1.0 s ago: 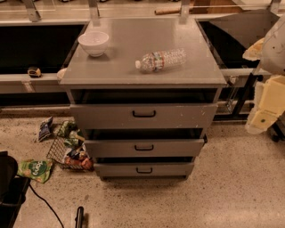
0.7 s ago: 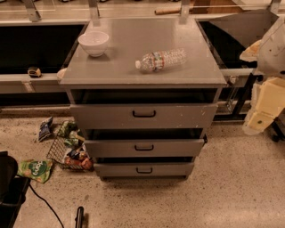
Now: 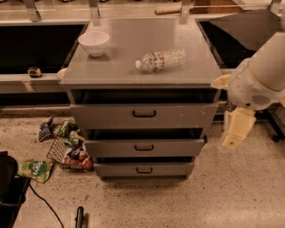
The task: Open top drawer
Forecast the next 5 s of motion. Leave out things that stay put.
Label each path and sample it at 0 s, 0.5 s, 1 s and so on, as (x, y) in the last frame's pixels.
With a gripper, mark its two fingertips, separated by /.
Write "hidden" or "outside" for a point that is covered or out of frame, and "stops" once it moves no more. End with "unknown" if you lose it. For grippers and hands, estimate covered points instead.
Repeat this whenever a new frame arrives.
gray drawer with black handle: (144, 111) (144, 111) (144, 111) (144, 111) (144, 111) (144, 111) (144, 111) (144, 112) (144, 114) (144, 117) (144, 117)
robot gripper with yellow fingers: (212, 85)/(226, 149) (200, 95)/(214, 157) (197, 99)/(210, 157) (192, 103)/(205, 155) (187, 103)/(199, 150) (183, 99)/(195, 144) (180, 96)/(192, 138) (179, 103)/(185, 133) (178, 107)/(180, 127) (178, 112)/(180, 123) (177, 113)/(179, 122)

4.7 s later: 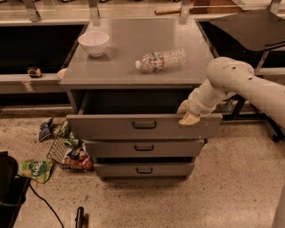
gray drawer with black handle: (144, 117) (144, 117) (144, 117) (144, 117) (144, 117) (144, 117) (144, 120) (145, 124) (144, 126) (144, 128) (144, 132)
robot gripper with yellow fingers: (178, 113)/(179, 122) (177, 113)/(179, 122) (177, 113)/(180, 127) (177, 111)/(182, 135) (175, 104)/(187, 147) (173, 110)/(184, 151) (173, 118)/(180, 145) (174, 128)/(178, 142) (175, 131)/(178, 143) (174, 133)/(177, 147) (173, 141)/(177, 155)

